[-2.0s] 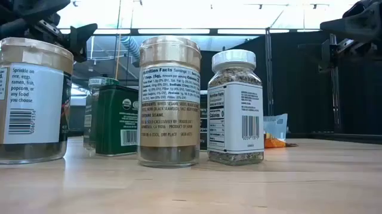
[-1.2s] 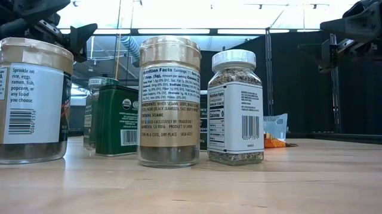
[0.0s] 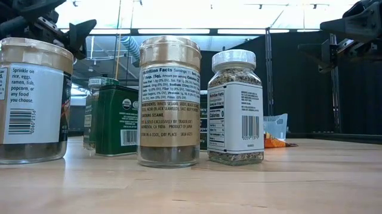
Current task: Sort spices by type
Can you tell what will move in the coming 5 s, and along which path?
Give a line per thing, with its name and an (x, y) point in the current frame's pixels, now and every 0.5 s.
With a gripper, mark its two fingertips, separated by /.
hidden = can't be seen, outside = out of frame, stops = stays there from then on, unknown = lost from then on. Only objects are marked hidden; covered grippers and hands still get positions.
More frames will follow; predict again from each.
orange and clear spice packet: (270, 140) (270, 140) (270, 140) (270, 140) (270, 140) (270, 140) (270, 140) (270, 140) (263, 141) (257, 140) (259, 141)
robot's left gripper: (95, 20)/outside outside outside outside (92, 8)/outside (99, 21)/outside (102, 28)/outside (103, 31)/(92, 1) (104, 34)/(94, 5) stops
robot's right gripper: (323, 29)/(301, 50) (323, 29)/(301, 50) (308, 20)/(297, 50) outside outside (246, 22)/(247, 37) (248, 94)/(250, 96) (276, 143)/(262, 137) (269, 156)/(258, 146) (257, 148)/(257, 146) (256, 139)/(256, 139)

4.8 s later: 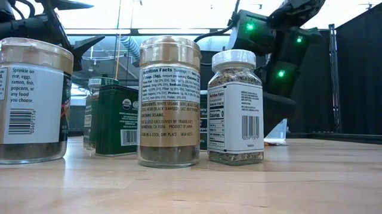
orange and clear spice packet: (257, 140) (263, 142) (264, 142) (264, 142) (268, 139) (274, 134) (274, 115) (281, 58) hidden hidden hidden
robot's right gripper: (258, 146)/(258, 146) (250, 115)/(250, 115) (233, 103)/(231, 104) (232, 115)/(230, 114) (229, 131)/(228, 130) (240, 149)/(237, 145) (244, 148)/(244, 148) (247, 63)/(247, 67) outside outside outside

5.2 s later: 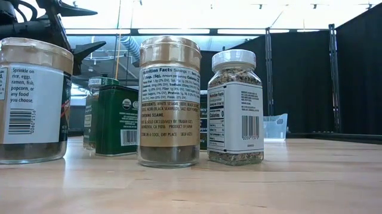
robot's right gripper: outside outside outside outside outside outside outside outside outside outside/(365, 70) (261, 66)/(269, 69)

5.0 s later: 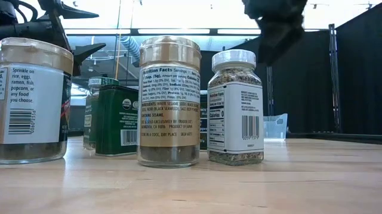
robot's left gripper: (105, 43)/(98, 15) (105, 43)/(98, 15) (105, 43)/(98, 15) (105, 43)/(98, 15) (106, 46)/(100, 19) (106, 47)/(100, 20) (106, 48)/(100, 20) (106, 48)/(100, 20) (106, 48)/(100, 21) (106, 51)/(101, 24) (106, 51)/(102, 24)
robot's right gripper: (261, 66)/(269, 69) (222, 96)/(235, 99) (212, 126)/(234, 129) (205, 145)/(228, 147) (218, 146)/(222, 147) (216, 132)/(218, 133) (215, 81)/(216, 82) (218, 26)/(219, 28) outside outside outside

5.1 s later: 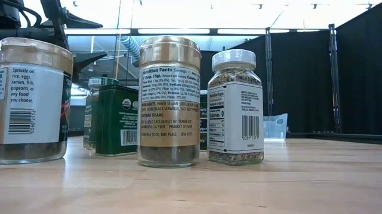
robot's left gripper: (106, 53)/(102, 26) (106, 54)/(103, 27) (106, 54)/(103, 28) (106, 54)/(103, 28) (106, 54)/(103, 28) (106, 43)/(98, 14) (111, 30)/outside (139, 19)/outside (138, 21)/outside (153, 47)/(153, 13) (156, 65)/(170, 42)
robot's right gripper: outside outside outside outside outside outside outside outside/(361, 59) (275, 51)/(272, 55) (267, 42)/(265, 45) (268, 37)/(265, 39)

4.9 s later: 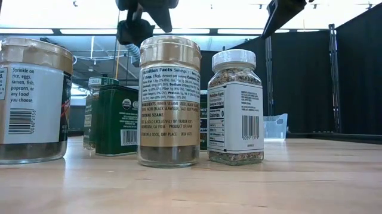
green spice tin: (122, 121) (122, 121) (122, 121) (122, 121) (122, 121) (122, 121) (122, 121) (122, 121) (129, 77) (136, 39) hidden
green-lidded glass spice jar: (101, 114) (101, 114) (96, 114) (91, 115) stops
robot's left gripper: (158, 60)/(169, 34) (124, 82)/(148, 66) (110, 81)/(138, 67) (106, 98)/(136, 87) (116, 101)/(147, 89) (110, 115)/(141, 108) (115, 116)/(132, 112) (118, 115)/(131, 112) (128, 86)/(139, 82) (130, 28)/(139, 20) outside

